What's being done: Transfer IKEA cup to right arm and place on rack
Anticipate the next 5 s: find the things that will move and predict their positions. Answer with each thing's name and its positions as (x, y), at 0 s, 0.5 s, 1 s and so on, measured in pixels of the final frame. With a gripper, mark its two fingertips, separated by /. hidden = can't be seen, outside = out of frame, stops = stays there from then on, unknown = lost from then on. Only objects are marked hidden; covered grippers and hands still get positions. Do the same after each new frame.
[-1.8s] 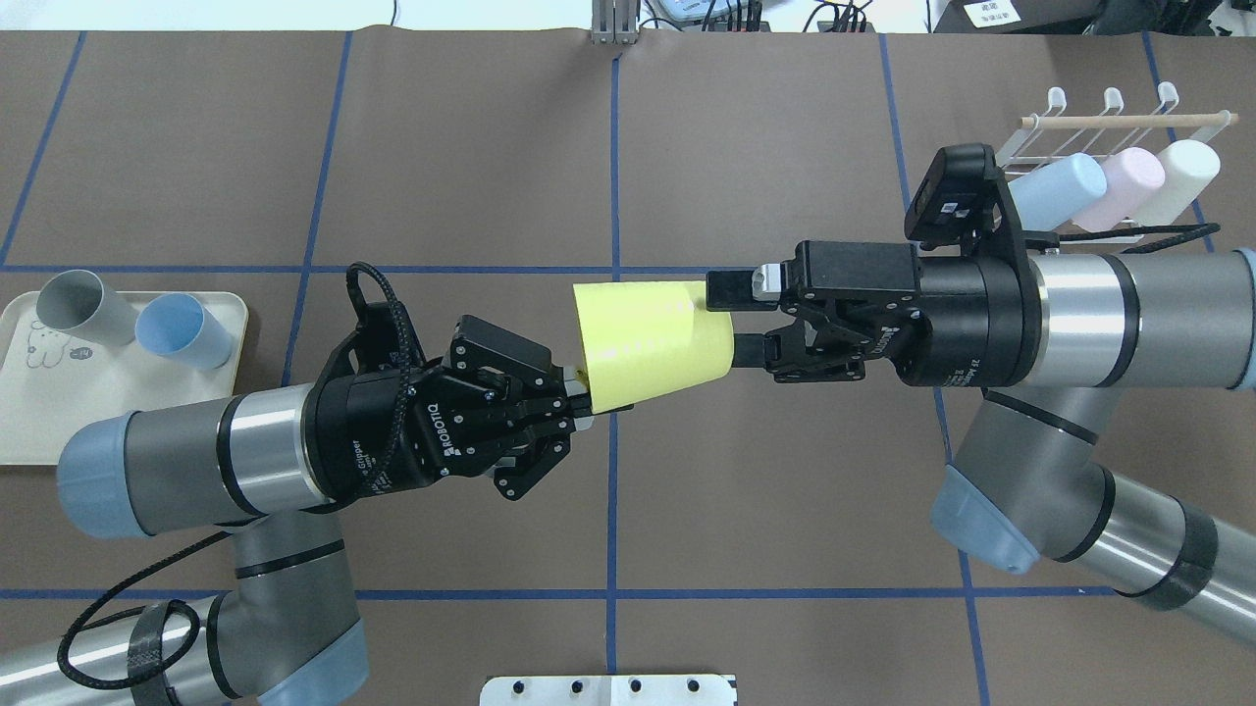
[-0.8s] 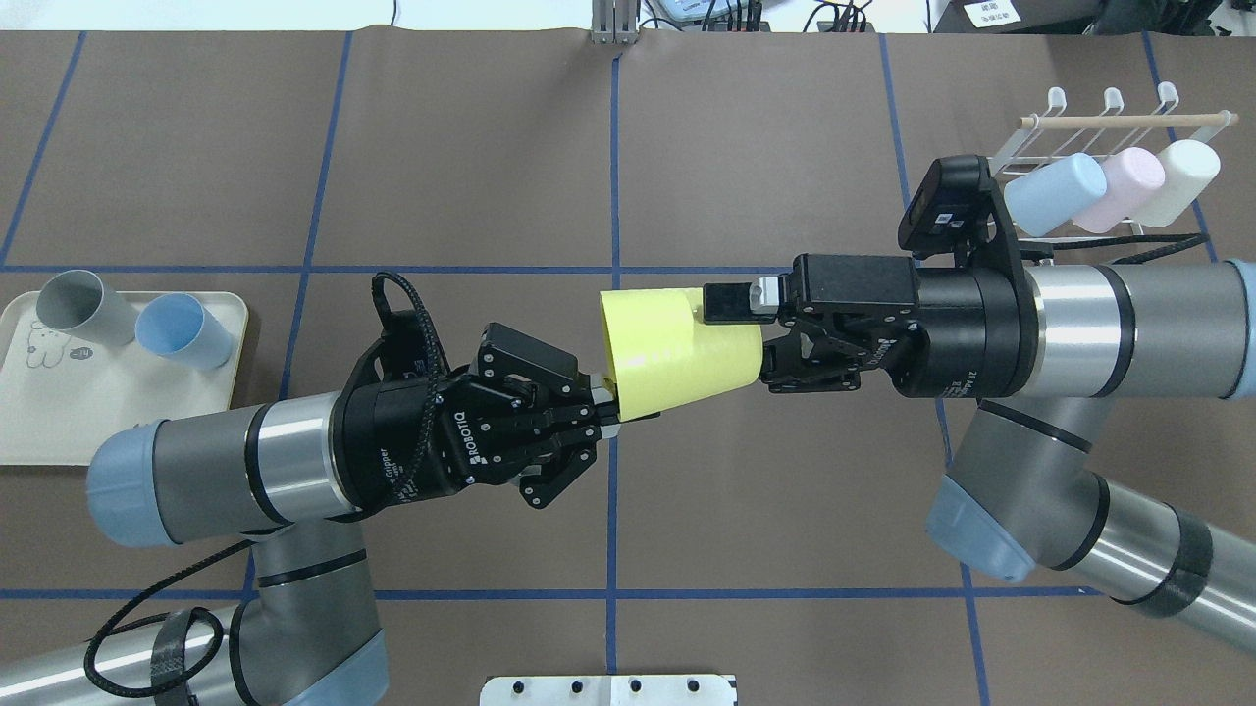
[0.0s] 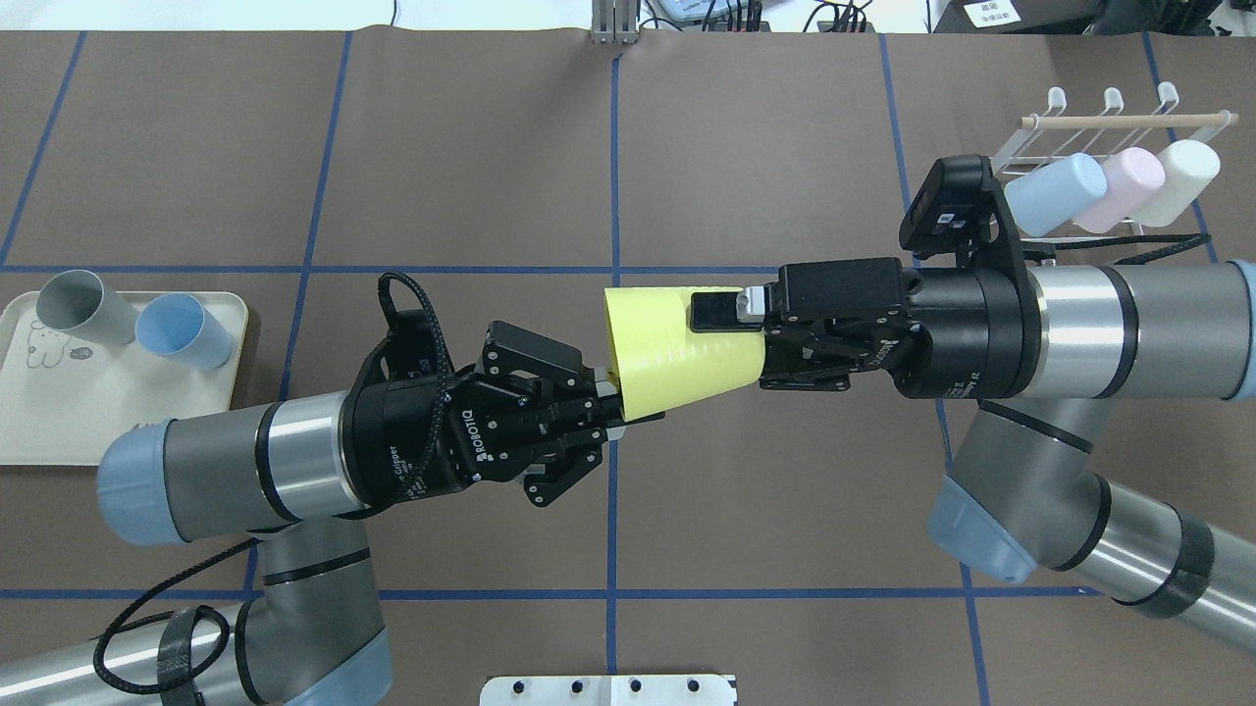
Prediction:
yellow cup: (683, 349) (724, 307) (765, 265) (861, 177) (975, 75) (1073, 25) (1091, 22) (1091, 40) (1086, 61) (1078, 77) (1072, 87)
robot's left gripper: (665, 397)/(663, 387) (636, 419)/(618, 332) (503, 342)/(473, 245) (437, 261)/(436, 185) (369, 214)/(394, 160) (248, 153)/(293, 112) (138, 128)/(196, 97) (122, 134)/(181, 104) stops
robot's right gripper: (690, 316)/(690, 354) (695, 310)/(694, 349) (751, 256)/(748, 298) (876, 132)/(885, 165) (974, 50)/(1008, 64) (1058, 3)/(1108, 2) outside (1076, 18)/(1129, 14) (1060, 49)/(1112, 46) (1056, 63)/(1107, 58) (1049, 77)/(1100, 72)

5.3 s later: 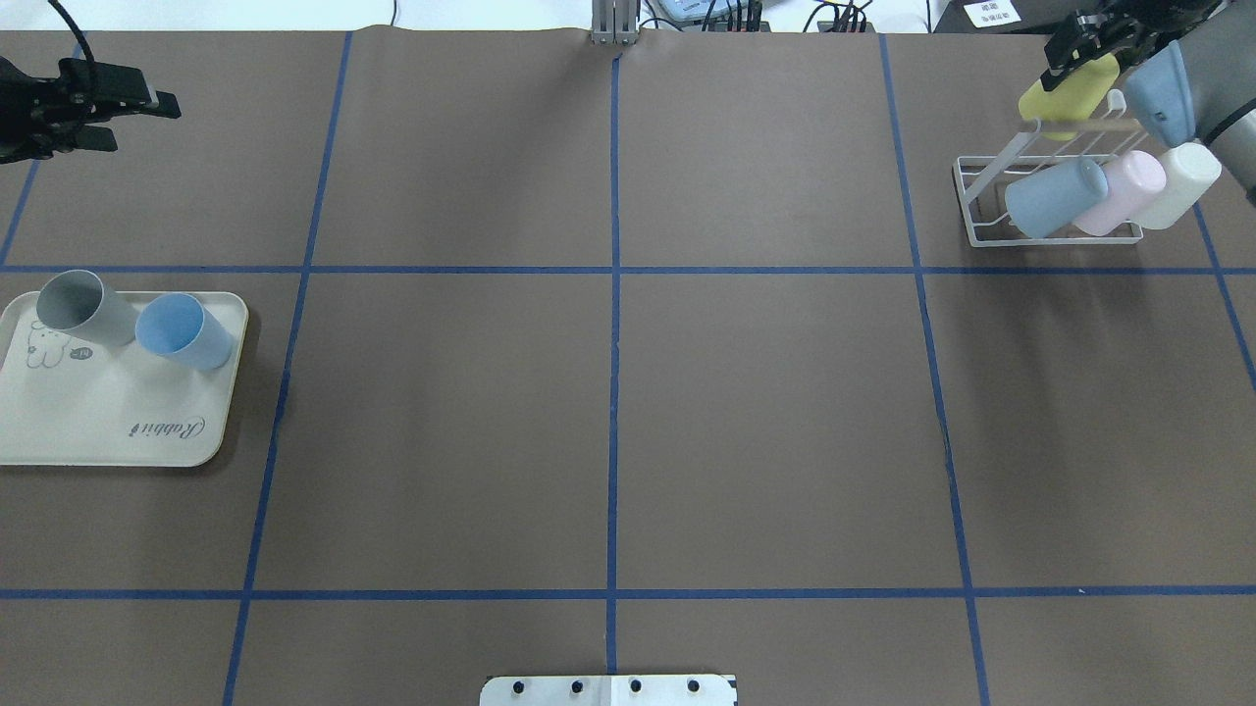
yellow cup: (1068, 96) (1039, 120) stops
grey cup: (86, 308) (86, 308) (86, 308) (86, 308) (86, 308) (86, 308) (89, 322) (76, 289) (73, 246) (208, 220) (446, 226)
robot's left gripper: (115, 138)/(174, 108) (102, 151)/(162, 125) (2, 184)/(73, 183) outside/(17, 253) outside/(46, 272) (19, 308)/(70, 305) (60, 327)/(71, 327) (43, 295)/(45, 294) (21, 256)/(23, 256) (172, 237)/(175, 236) (419, 261)/(421, 259)
robot's right gripper: (1045, 85)/(1095, 80) (1028, 91)/(1096, 84) (1027, 60)/(1096, 53) (1057, 60)/(1127, 53) (1066, 72)/(1138, 69) (1067, 75)/(1138, 73) (1068, 75)/(1139, 74) (1067, 72)/(1138, 70) (1064, 62)/(1137, 64) (1007, 88)/(1082, 102) (887, 128)/(955, 158)

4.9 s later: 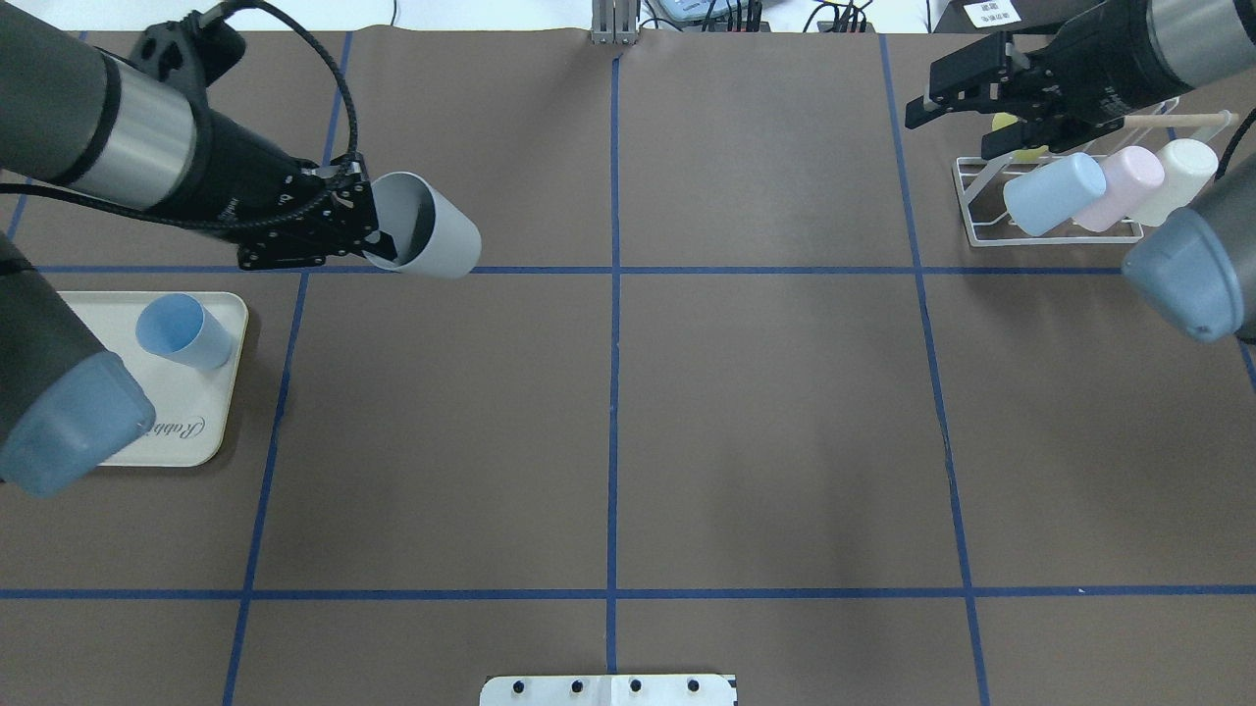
grey cup: (422, 225) (558, 227) (619, 235) (623, 230) (610, 216) (607, 222) (620, 240) (634, 248) (644, 259) (646, 267) (647, 272)
robot's left gripper: (384, 251)/(386, 249) (527, 262)/(530, 259) (606, 272)/(607, 269) (605, 273)/(605, 270) (597, 256)/(597, 252) (595, 266)/(594, 262) (613, 289)/(612, 285) (628, 300)/(627, 296) (632, 307)/(631, 303) (636, 324)/(635, 319) (637, 324)/(636, 320)
robot's right gripper: (910, 120)/(980, 148) (760, 184)/(818, 219) (709, 213)/(746, 260) (719, 205)/(737, 265) (720, 193)/(729, 258) (710, 211)/(711, 275) (697, 225)/(695, 288) (679, 229)/(677, 293) (670, 227)/(667, 292) stops

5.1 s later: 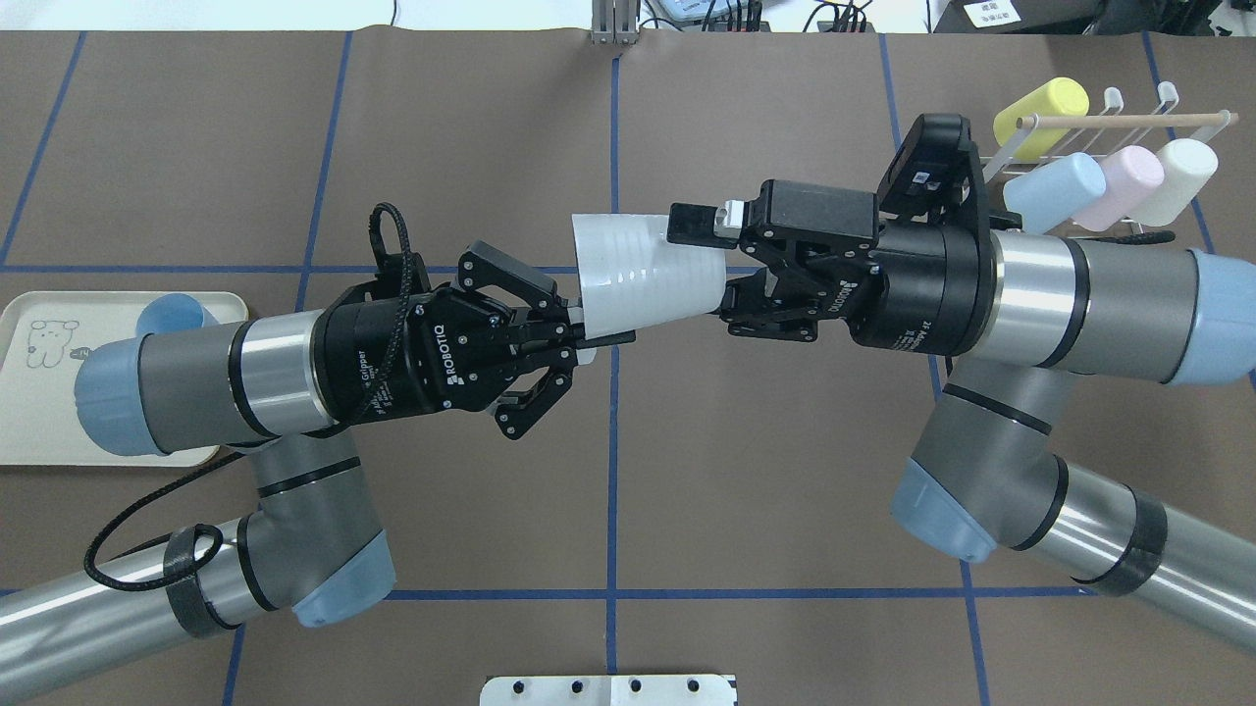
grey cup: (648, 273) (642, 273) (628, 276) (637, 233) (674, 173) (752, 99) (855, 27) hidden hidden (1185, 43) (1175, 58)
robot's left gripper: (637, 324)/(636, 320) (636, 324)/(635, 320) (627, 346)/(611, 260) (556, 298)/(522, 175) (453, 218)/(416, 98) (383, 197)/(377, 106) (330, 183)/(347, 124) (241, 145)/(276, 108) (163, 125)/(209, 96) (116, 134)/(165, 110) (111, 136)/(160, 112)
robot's right gripper: (667, 225)/(663, 287) (661, 232)/(658, 284) (661, 232)/(658, 281) (672, 203)/(665, 255) (702, 140)/(693, 192) (773, 83)/(780, 119) outside/(884, 22) outside outside (1178, 15)/(1225, 13) (1164, 37)/(1212, 35)

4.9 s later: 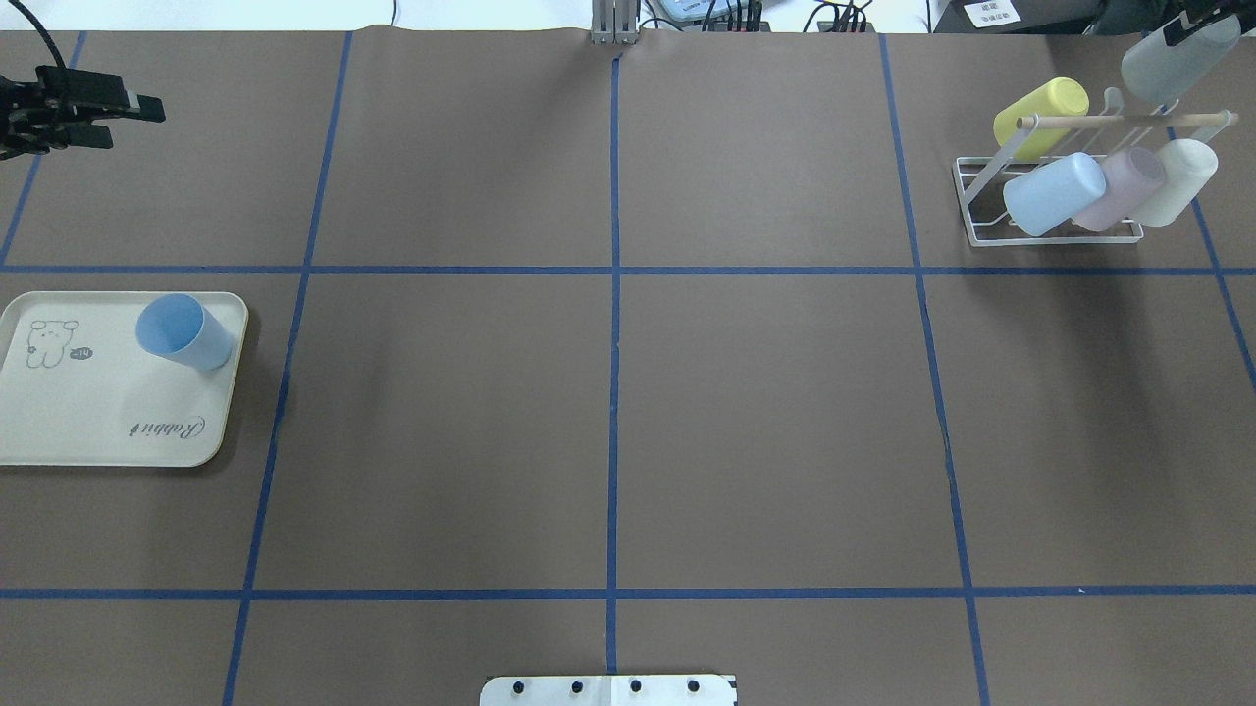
grey cup: (1177, 59) (1162, 55) (1152, 58) (1145, 67) (1138, 75) (1132, 89) (1123, 101) (1108, 107) (1095, 112) stops
robot's left gripper: (112, 135)/(161, 112) (106, 139)/(155, 116) (105, 139)/(154, 115) (106, 138)/(154, 114) (106, 136)/(155, 112) (107, 136)/(155, 112) (106, 138)/(154, 114) (87, 149)/(138, 131) (39, 173)/(99, 162) (64, 248)/(129, 237) (107, 300)/(175, 293)
robot's right gripper: (1167, 37)/(1215, 34) (1150, 33)/(1199, 32) (1134, 34)/(1183, 32) (1131, 43)/(1179, 42) (1124, 58)/(1172, 57) (1114, 76)/(1161, 75) (1100, 89)/(1146, 87) (1086, 79)/(1150, 76) (1079, 52)/(1144, 50) (1092, 65)/(1161, 71) (1098, 84)/(1166, 90)

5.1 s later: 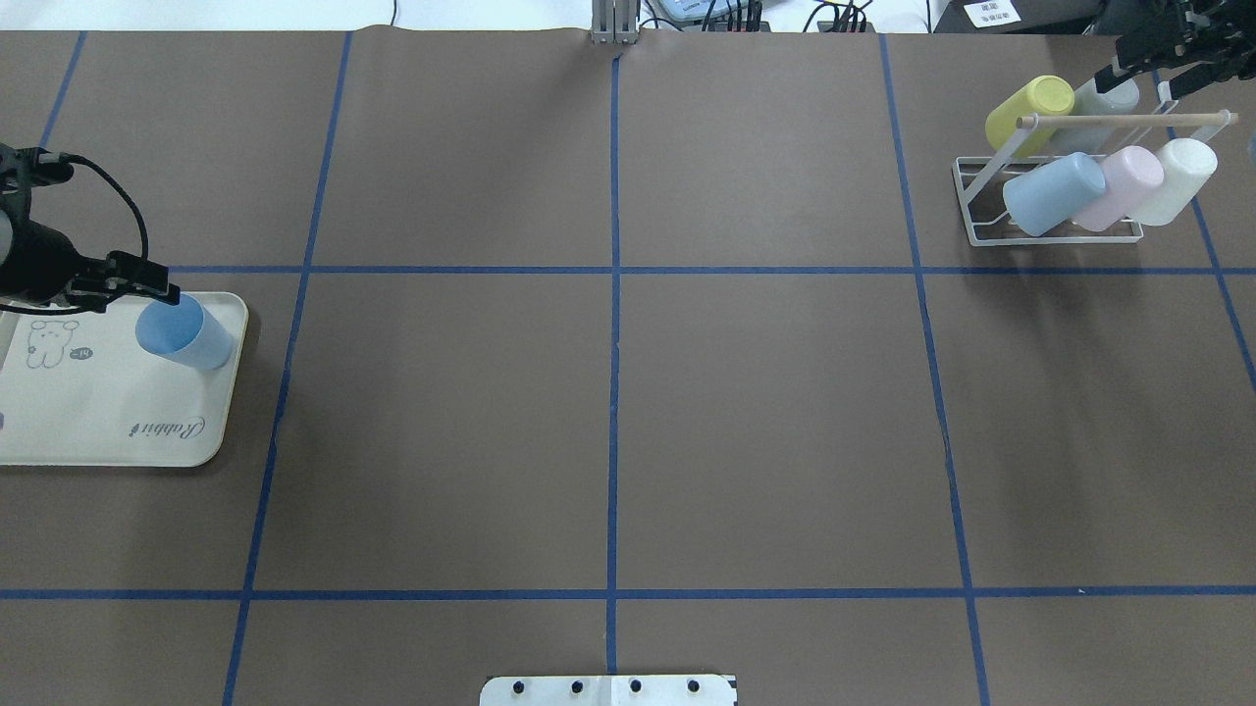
blue cup: (185, 331) (185, 331) (185, 331) (185, 331) (185, 331) (184, 340) (180, 323) (255, 282) (398, 233) (534, 205) (553, 186)
robot's left gripper: (108, 303)/(176, 297) (80, 312)/(158, 317) (76, 319)/(154, 325) (94, 318)/(169, 322) (125, 330)/(160, 331) (152, 341)/(154, 341) (136, 325)/(138, 325) (193, 271)/(196, 270) (364, 250)/(367, 249) (497, 229)/(499, 227) (501, 216)/(503, 214)
robot's right gripper: (1099, 85)/(1167, 91) (1095, 91)/(1163, 96) (1093, 94)/(1161, 99) (1092, 101)/(1160, 106) (1090, 103)/(1157, 107) (1087, 105)/(1154, 109) (1082, 105)/(1150, 110) (1060, 105)/(1128, 112) (950, 103)/(1019, 118) (800, 47)/(875, 83) (715, 30)/(778, 93)

